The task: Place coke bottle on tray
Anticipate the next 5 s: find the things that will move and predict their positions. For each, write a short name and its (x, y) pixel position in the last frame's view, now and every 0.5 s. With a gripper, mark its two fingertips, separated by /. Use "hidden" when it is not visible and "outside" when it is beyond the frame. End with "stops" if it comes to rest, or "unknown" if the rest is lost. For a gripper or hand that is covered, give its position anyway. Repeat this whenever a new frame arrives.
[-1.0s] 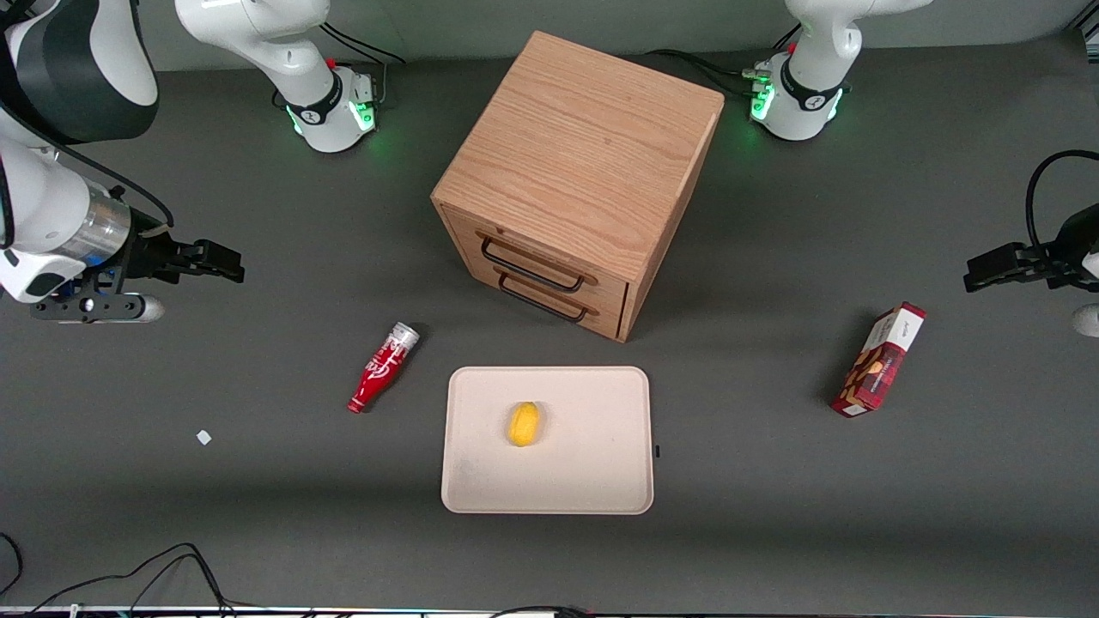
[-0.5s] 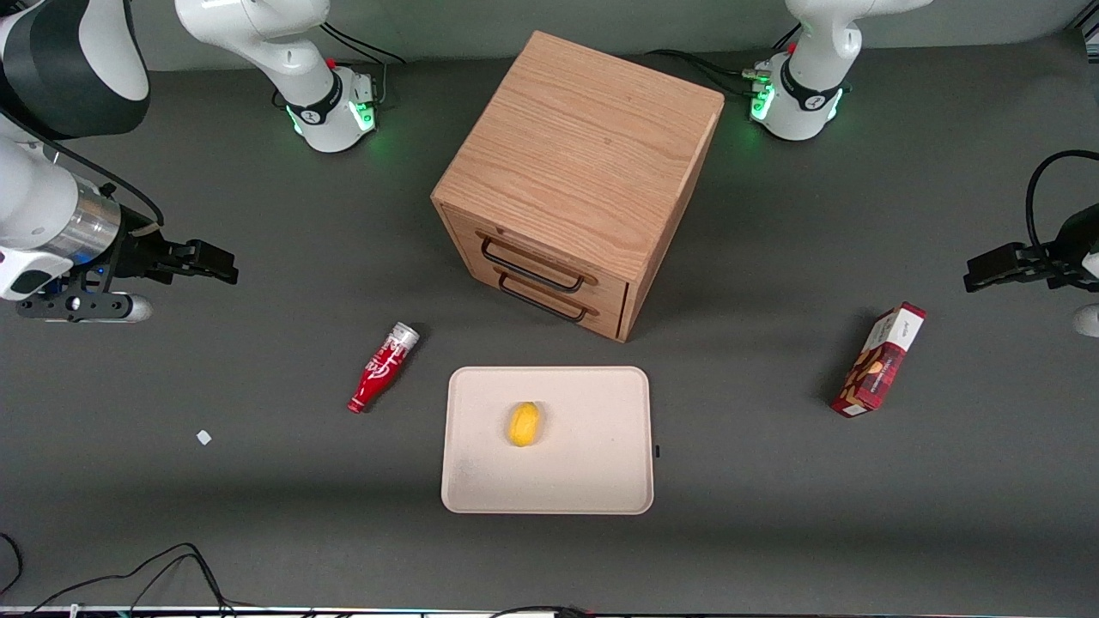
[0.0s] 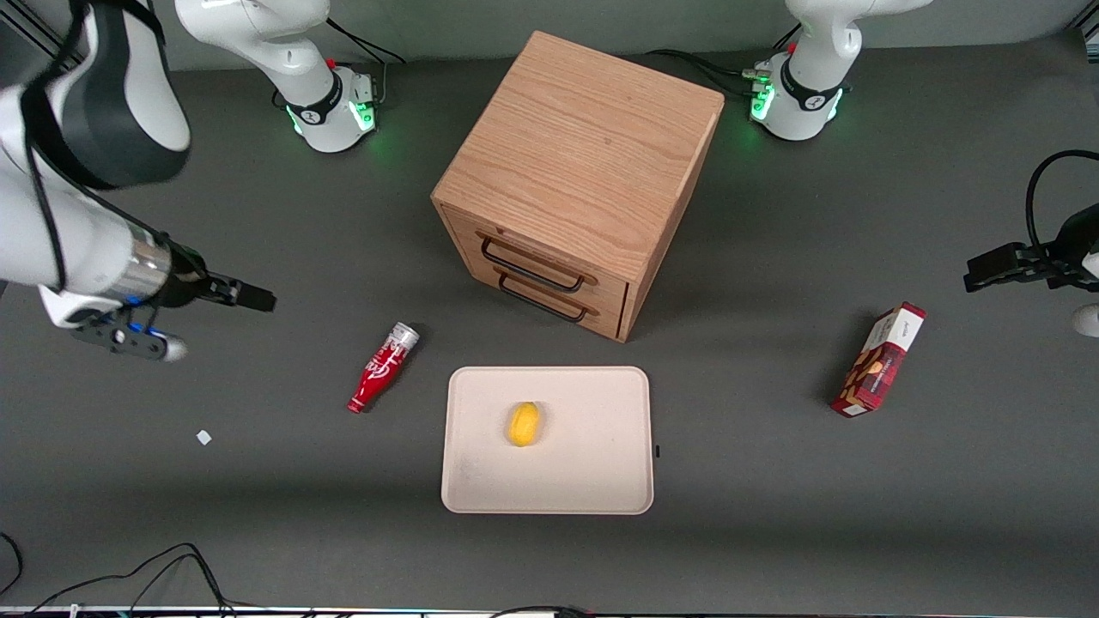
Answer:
red coke bottle: (385, 366) (385, 366) (385, 366) (385, 366) (385, 366) (385, 366) (388, 369) (386, 368) (363, 355) (316, 326) (289, 323)
gripper: (220, 292)/(273, 305) (322, 337)/(367, 358) (360, 338)/(398, 362) (368, 350)/(404, 373) (373, 356)/(408, 378) (373, 357)/(408, 379) (379, 363)/(400, 375) (379, 363)/(400, 375) (360, 355)/(382, 368) (315, 325)/(341, 339) (271, 305)/(300, 320)

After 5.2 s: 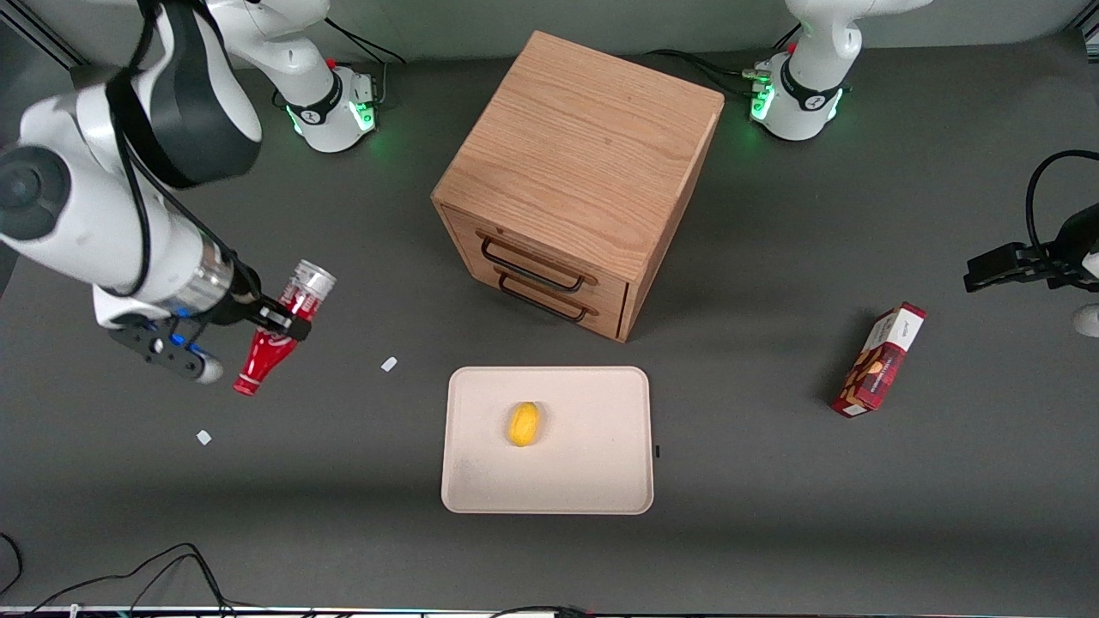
red coke bottle: (283, 326) (376, 409) (429, 436) (457, 446) stops
gripper: (276, 317)/(306, 332) (360, 395)/(390, 405) (416, 437)/(445, 438) (446, 443)/(474, 443) (449, 444)/(476, 443) (450, 443)/(477, 442) (442, 442)/(483, 441) (439, 442)/(485, 441) (436, 443)/(483, 442) (370, 409)/(422, 410) (259, 348)/(314, 345)

